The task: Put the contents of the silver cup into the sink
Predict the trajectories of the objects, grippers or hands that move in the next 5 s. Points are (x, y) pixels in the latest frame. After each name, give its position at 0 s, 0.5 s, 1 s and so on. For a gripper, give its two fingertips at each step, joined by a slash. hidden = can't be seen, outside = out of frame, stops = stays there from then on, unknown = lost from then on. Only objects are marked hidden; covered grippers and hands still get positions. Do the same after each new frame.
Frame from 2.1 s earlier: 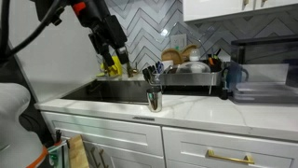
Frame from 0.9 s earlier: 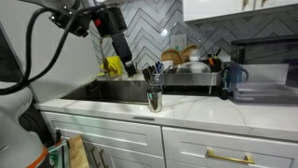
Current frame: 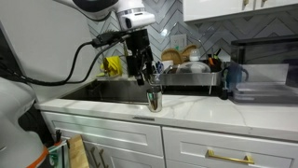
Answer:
gripper: (142, 85)/(150, 75) (143, 85)/(152, 75) (147, 85)/(160, 74) (151, 89)/(165, 80) (154, 89)/(168, 81) (156, 91)/(169, 83) (159, 91)/(169, 85) (159, 93)/(168, 87) (160, 94)/(166, 90) (163, 92)/(163, 92) (161, 91)/(162, 90)

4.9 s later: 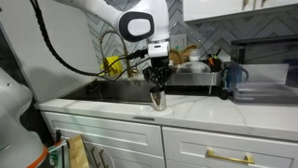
silver cup: (158, 98) (150, 91) (142, 77) (142, 77) (139, 74) (134, 65) (136, 55) (138, 47) (138, 40) (138, 34) (137, 28)
gripper: (163, 91)/(163, 91) (154, 84)/(155, 84) (144, 70)/(145, 70) (144, 70)/(144, 70) (142, 68)/(142, 68) (133, 61)/(133, 61) (137, 50)/(137, 50) (137, 45)/(137, 45) (136, 39)/(136, 40) (136, 33)/(136, 34) (136, 27)/(136, 27)

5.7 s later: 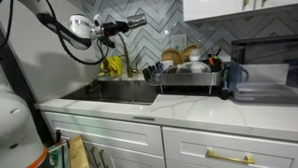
silver cup: (136, 21) (137, 24) (136, 33) (136, 42) (134, 54) (133, 59) (141, 63) (150, 74) (154, 84) (153, 92) (154, 96)
gripper: (134, 24)/(135, 24) (134, 26)/(135, 26) (135, 34)/(135, 34) (136, 40)/(136, 40) (136, 52)/(136, 52) (135, 55)/(136, 55) (144, 58)/(144, 58) (155, 68)/(155, 68) (158, 79)/(158, 79) (158, 83)/(158, 83) (158, 88)/(159, 88)

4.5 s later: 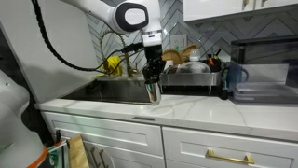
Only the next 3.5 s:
silver cup: (153, 92) (155, 96) (156, 98) (157, 100) stops
gripper: (157, 83)/(158, 83) (158, 88)/(159, 88) (161, 91)/(161, 90) (162, 92)/(162, 92) (160, 91)/(167, 86) (154, 73)/(163, 66) (144, 55)/(148, 51) (142, 49)/(139, 47)

